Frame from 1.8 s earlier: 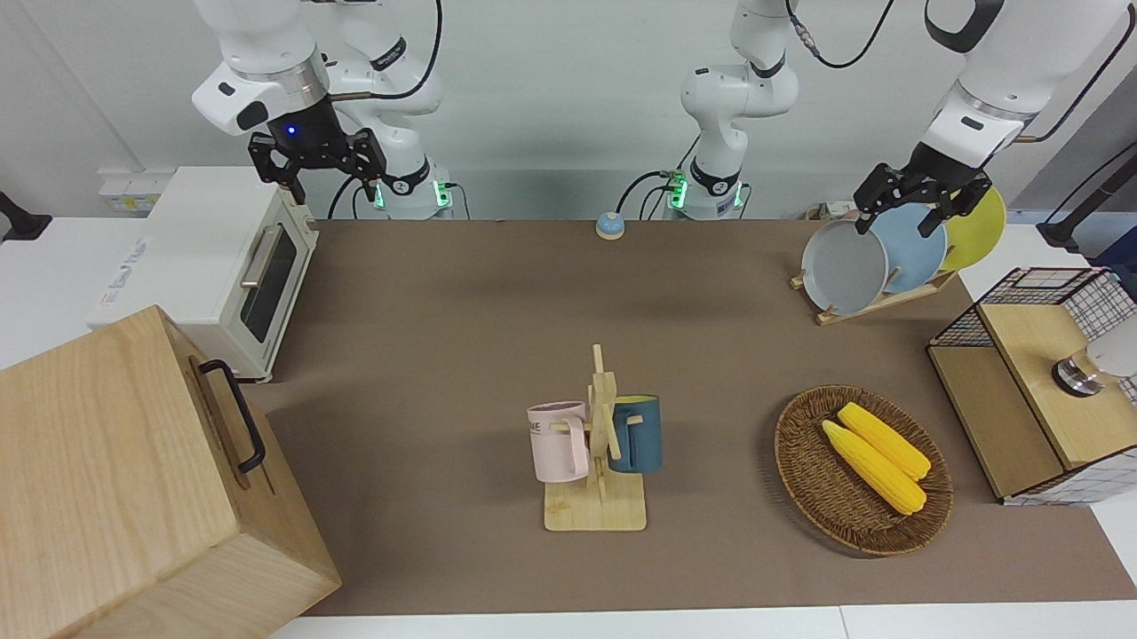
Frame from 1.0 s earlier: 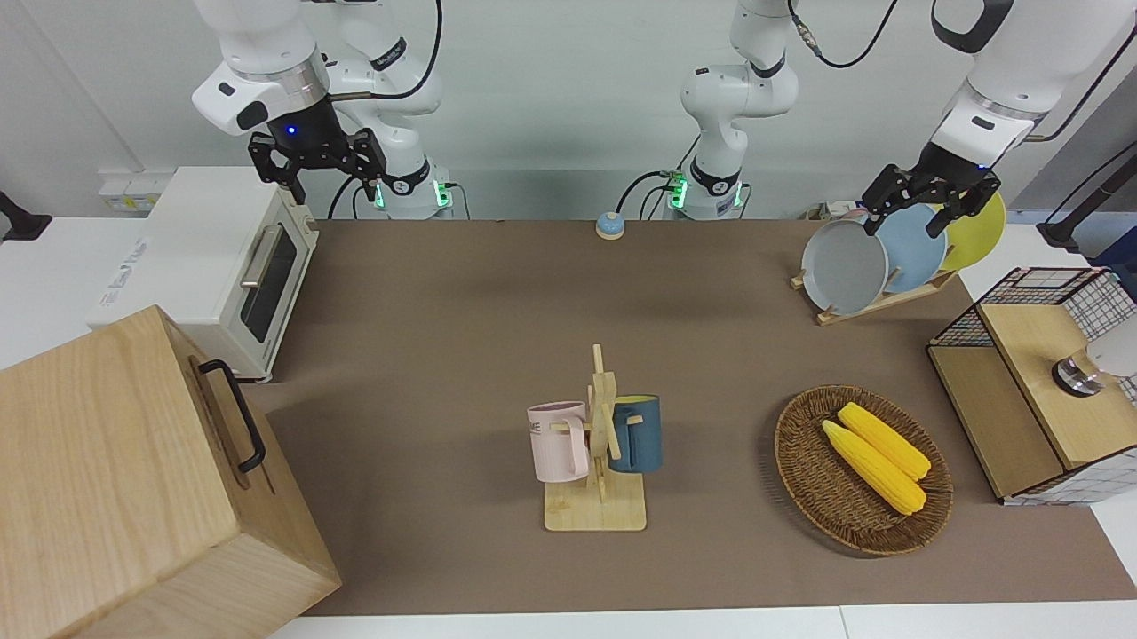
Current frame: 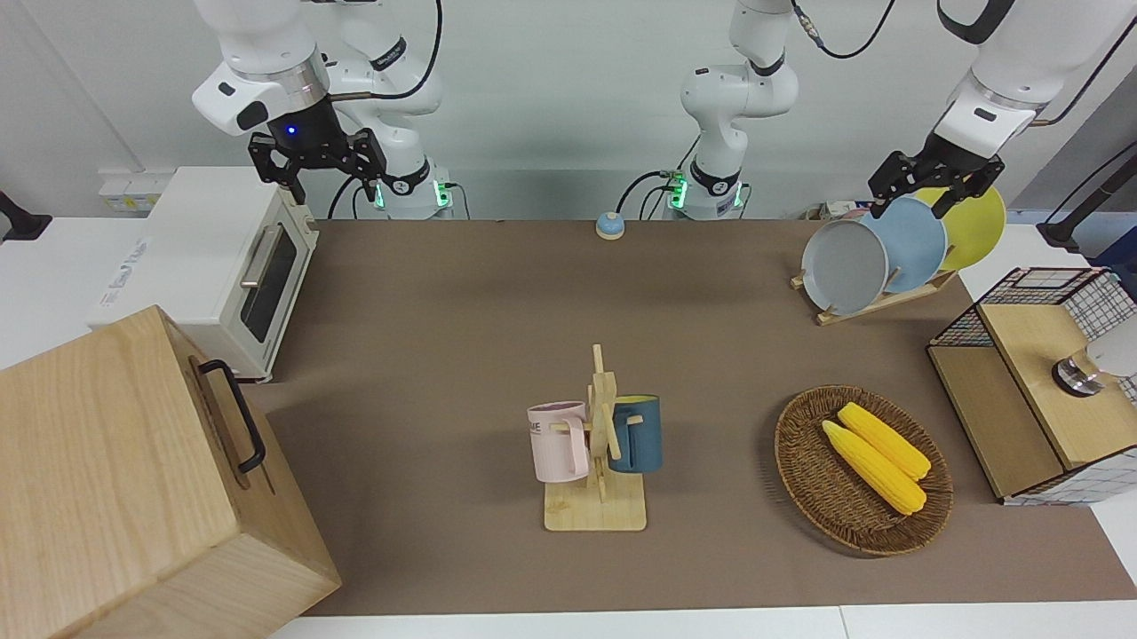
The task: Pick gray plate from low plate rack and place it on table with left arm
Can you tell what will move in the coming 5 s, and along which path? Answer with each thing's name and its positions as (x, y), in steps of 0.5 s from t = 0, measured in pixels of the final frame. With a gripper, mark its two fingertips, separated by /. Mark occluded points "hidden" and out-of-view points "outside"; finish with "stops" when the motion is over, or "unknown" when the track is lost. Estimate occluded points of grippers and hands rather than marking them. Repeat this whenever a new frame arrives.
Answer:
gray plate: (844, 266) (844, 266) (844, 266) (844, 266) (844, 266) (844, 266) (844, 266) (844, 265) (845, 263) (856, 253) (844, 229)
robot's left gripper: (870, 203)/(925, 201) (875, 213)/(927, 209) (875, 224)/(924, 221) (864, 233)/(910, 230) (850, 245)/(895, 243) (843, 248)/(886, 246) (850, 251)/(869, 250) (856, 251)/(861, 251) (859, 247)/(864, 247) (876, 226)/(882, 226) (863, 211)/(868, 211)

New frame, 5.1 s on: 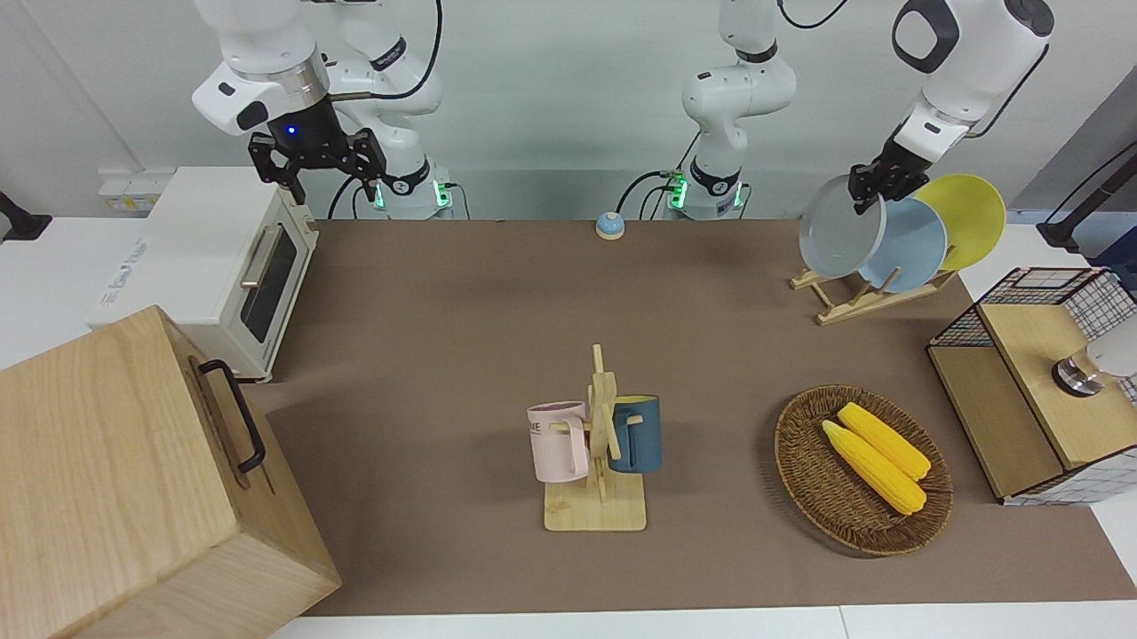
gray plate: (842, 225) (802, 227) (765, 233) (747, 243) (734, 257) (725, 264) (722, 268) (723, 274) (721, 286) stops
robot's left gripper: (857, 211)/(862, 211) (818, 209)/(822, 210) (782, 222)/(785, 223) (764, 238)/(767, 240) (750, 251)/(754, 253) (745, 261)/(748, 263) (736, 260)/(750, 269) (739, 257)/(767, 275) (766, 260)/(800, 276) (808, 241)/(849, 252) (851, 213)/(900, 220)

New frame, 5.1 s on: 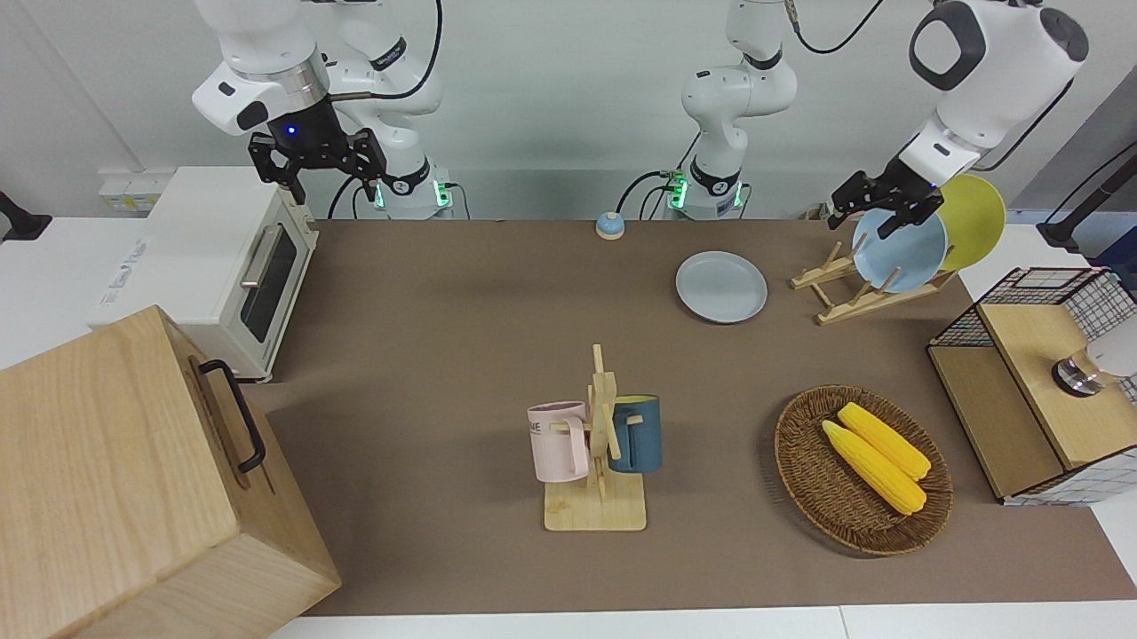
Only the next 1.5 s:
robot's left gripper: (856, 209)/(906, 215) (877, 180)/(930, 185) (864, 181)/(925, 183) (857, 182)/(918, 186)

